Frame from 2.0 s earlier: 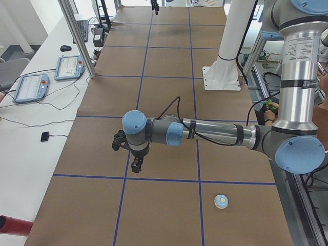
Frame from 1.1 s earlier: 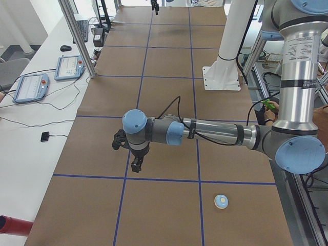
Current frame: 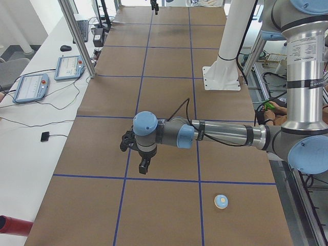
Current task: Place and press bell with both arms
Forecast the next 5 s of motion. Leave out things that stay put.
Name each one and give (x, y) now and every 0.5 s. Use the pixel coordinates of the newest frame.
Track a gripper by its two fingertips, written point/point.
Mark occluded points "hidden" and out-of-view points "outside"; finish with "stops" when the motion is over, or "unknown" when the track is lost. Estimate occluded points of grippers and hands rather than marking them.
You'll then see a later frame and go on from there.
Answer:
robot's left gripper: (147, 172)/(153, 155) (161, 178)/(166, 161) (178, 186)/(182, 168) (202, 197)/(202, 179) (213, 203)/(215, 185) (219, 207)/(220, 189) (216, 210)/(218, 191) (217, 212)/(215, 193) (217, 208)/(215, 190) (220, 210)/(218, 192) (220, 209)/(220, 192)

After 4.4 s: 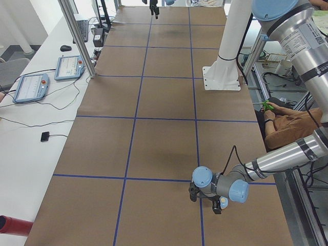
small blue bell: (221, 201) (221, 201) (221, 201) (221, 201) hidden hidden hidden (174, 101) (166, 75) (165, 72) (164, 72)
robot's left gripper: (219, 209)/(218, 192) (220, 209)/(220, 192) (222, 211)/(222, 194) (222, 210)/(222, 195) (220, 202)/(219, 189) (212, 177)/(212, 165) (190, 141)/(189, 131) (174, 102)/(173, 95) (168, 78)/(166, 73) (168, 74)/(166, 70) (166, 76)/(165, 71)

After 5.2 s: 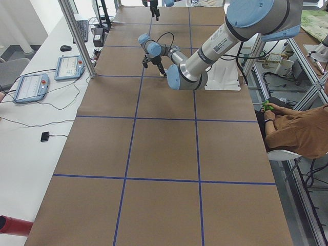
robot's left gripper: (166, 77)/(164, 72) (166, 79)/(164, 74) (164, 78)/(163, 73) (162, 76)/(160, 69) (157, 80)/(155, 72) (153, 99)/(153, 89) (150, 109)/(151, 98) stops
robot's right gripper: (159, 20)/(155, 17) (158, 21)/(155, 17) (158, 21)/(154, 17) (157, 20)/(153, 17) (154, 26)/(150, 22) (154, 47)/(152, 42) (161, 61)/(161, 59) (164, 68)/(164, 68) (164, 72)/(164, 72) (164, 73)/(164, 73) (162, 70)/(162, 70)

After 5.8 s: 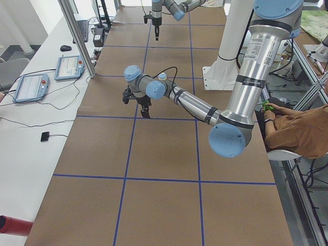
robot's left gripper: (149, 117)/(150, 106) (147, 135)/(151, 122) (145, 150)/(151, 135) (146, 153)/(151, 137) (146, 153)/(151, 137) (145, 152)/(151, 137) (146, 148)/(152, 133) (150, 156)/(155, 140) (146, 170)/(150, 152) (145, 173)/(148, 155) (145, 172)/(148, 154)
robot's right gripper: (158, 42)/(158, 42) (158, 23)/(158, 23) (162, 12)/(162, 12) (164, 10)/(163, 9) (164, 11)/(162, 6) (163, 11)/(162, 7) (163, 12)/(162, 7) (163, 11)/(163, 6) (164, 8)/(163, 4) (165, 7)/(165, 2) (168, 7)/(168, 2)

